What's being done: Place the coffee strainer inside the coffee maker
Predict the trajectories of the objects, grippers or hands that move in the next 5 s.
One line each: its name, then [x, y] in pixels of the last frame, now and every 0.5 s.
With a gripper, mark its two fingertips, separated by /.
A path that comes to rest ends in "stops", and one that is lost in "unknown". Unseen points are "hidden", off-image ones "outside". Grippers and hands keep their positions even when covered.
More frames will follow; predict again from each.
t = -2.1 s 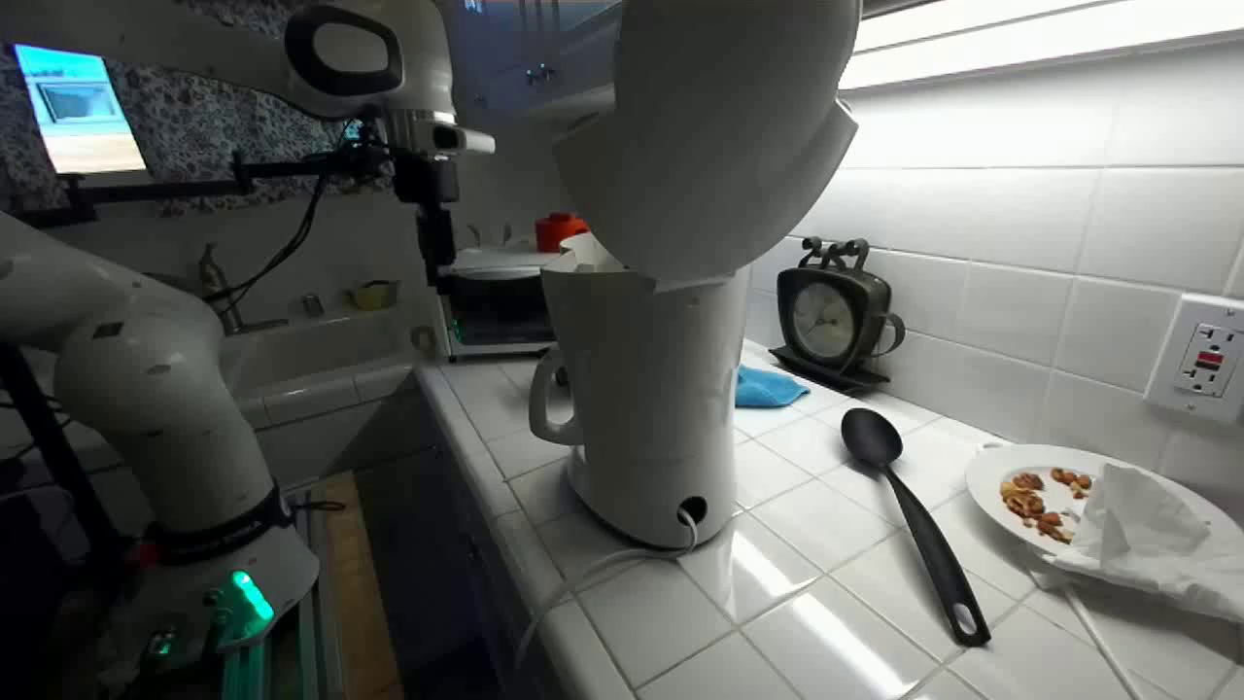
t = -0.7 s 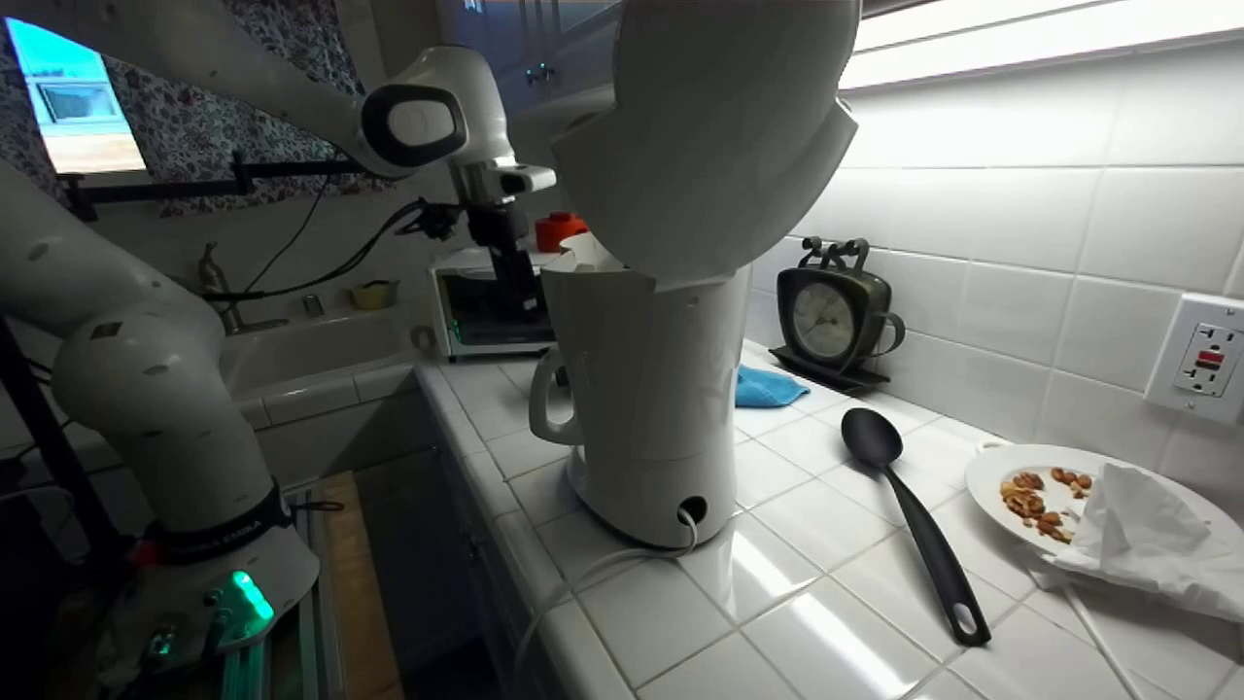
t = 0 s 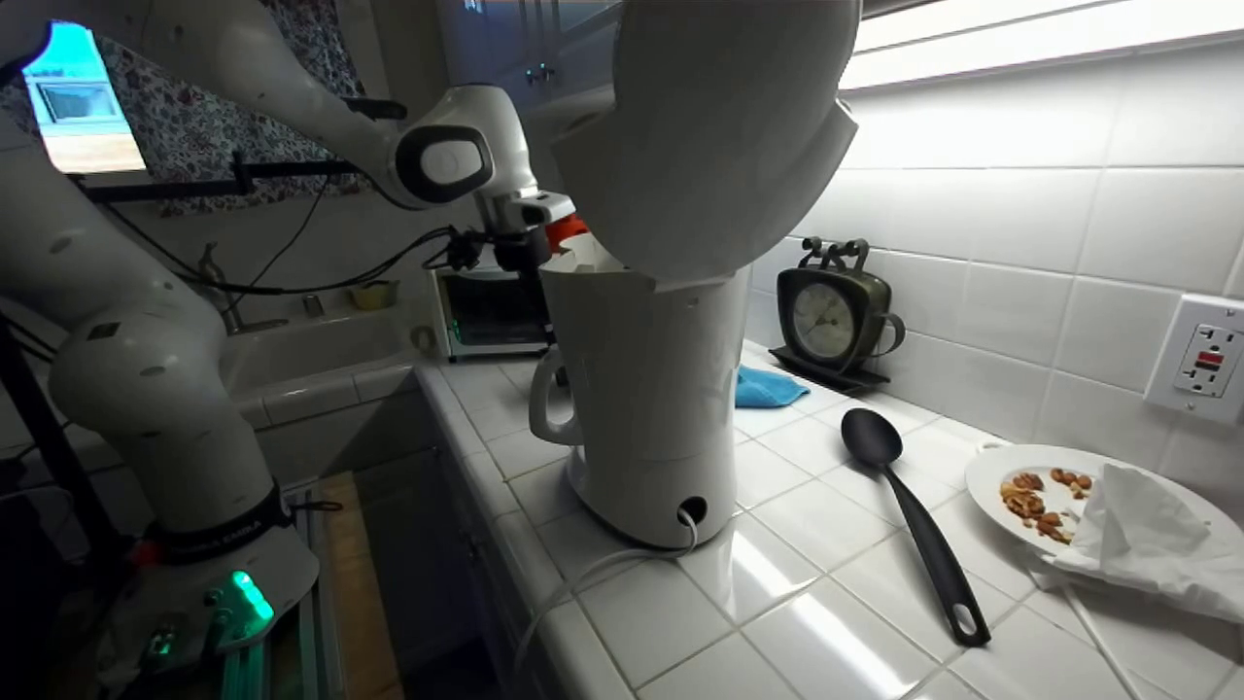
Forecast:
black coffee strainer: [581, 366] [581, 366] [581, 366] [580, 364] [556, 334] [541, 302] [529, 268] [523, 239] [528, 222] [533, 204] [549, 191]
gripper: [556, 343]/[545, 327] [574, 343]/[563, 326] [577, 361]/[566, 344] [576, 367]/[572, 361] [566, 338]/[565, 336] [536, 291]/[536, 289] [537, 260]/[537, 259] [536, 238]/[536, 237] [542, 221]/[543, 220] [544, 193]/[545, 192] [555, 179]/[557, 177]

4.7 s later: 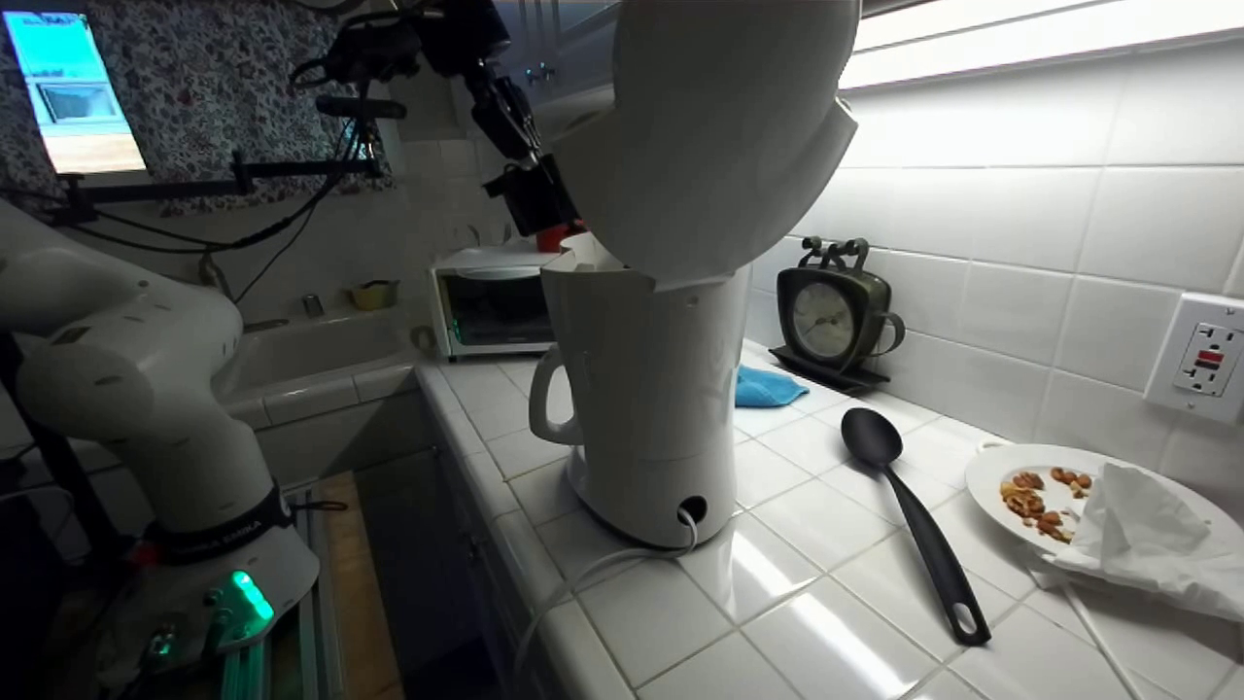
black coffee strainer: [538, 196] [560, 187] [585, 193] [605, 214] [616, 241] [617, 245] [619, 249] [622, 253] stops
gripper: [547, 188]/[548, 186] [558, 182]/[560, 179] [572, 196]/[576, 192] [587, 220]/[591, 216] [591, 244]/[604, 229] [581, 236]/[614, 199] [592, 239]/[613, 213] [605, 241]/[609, 237] [601, 241]/[611, 227] [557, 218]/[585, 187] [531, 202]/[567, 179]

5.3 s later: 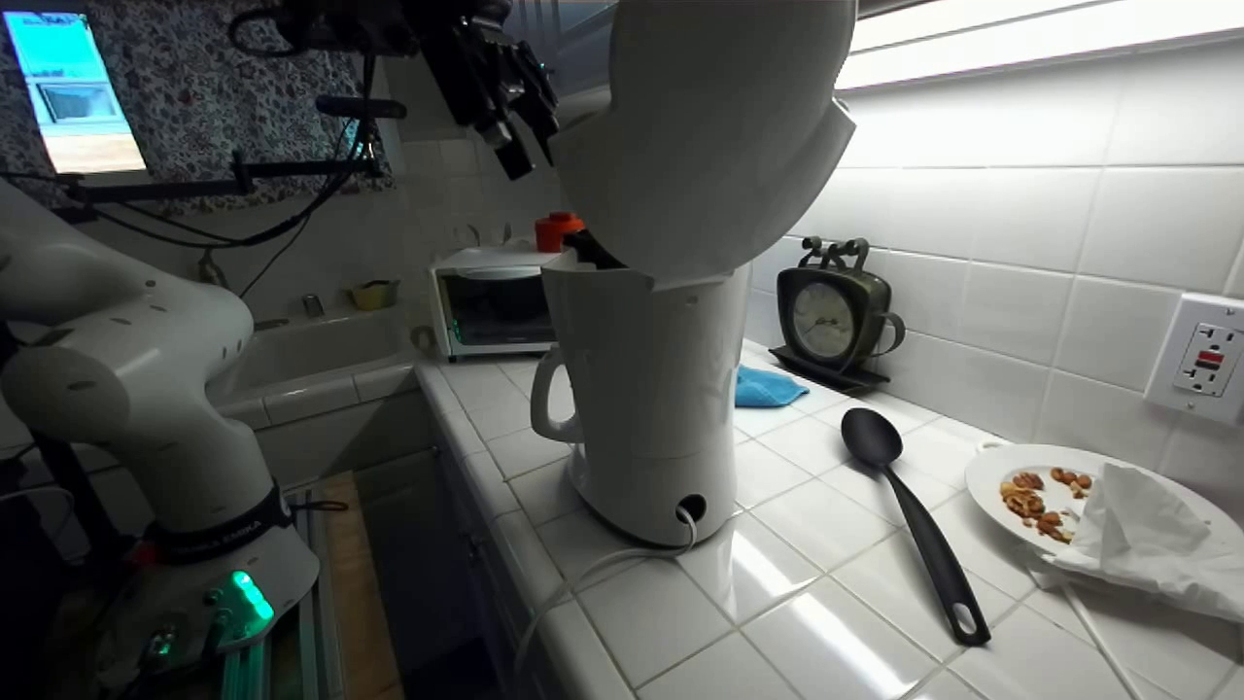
white coffee maker lid: [709, 121] [709, 121] [709, 121] [709, 121] [705, 122] [675, 136] [657, 161] [646, 175] [645, 200] [643, 226] [643, 226]
gripper: [525, 174]/[562, 162] [490, 96]/[535, 124] [498, 73]/[543, 109] [528, 138]/[564, 149] [603, 147]/[607, 130] [632, 151]/[618, 118] [614, 168]/[594, 134] [586, 170]/[561, 137] [584, 181]/[556, 147] [584, 190]/[553, 157] [543, 150]/[515, 130]

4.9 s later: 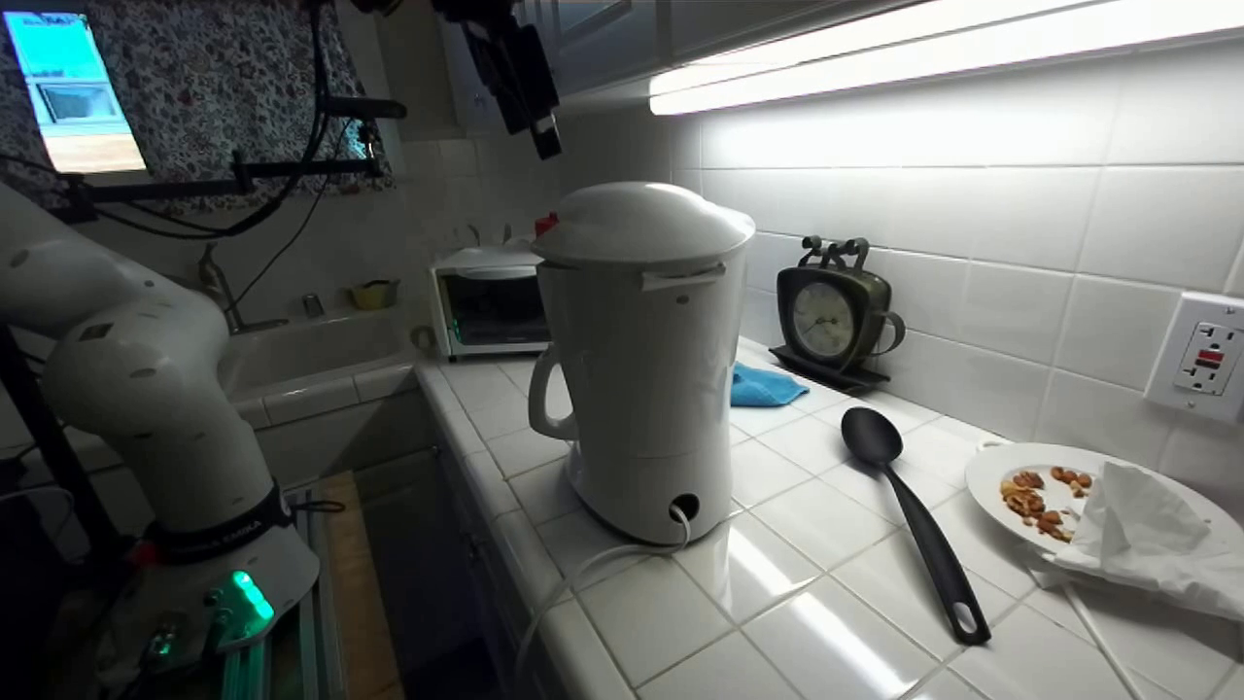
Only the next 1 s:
gripper: [551, 158]/[522, 135] [520, 112]/[497, 110] [520, 106]/[496, 107]

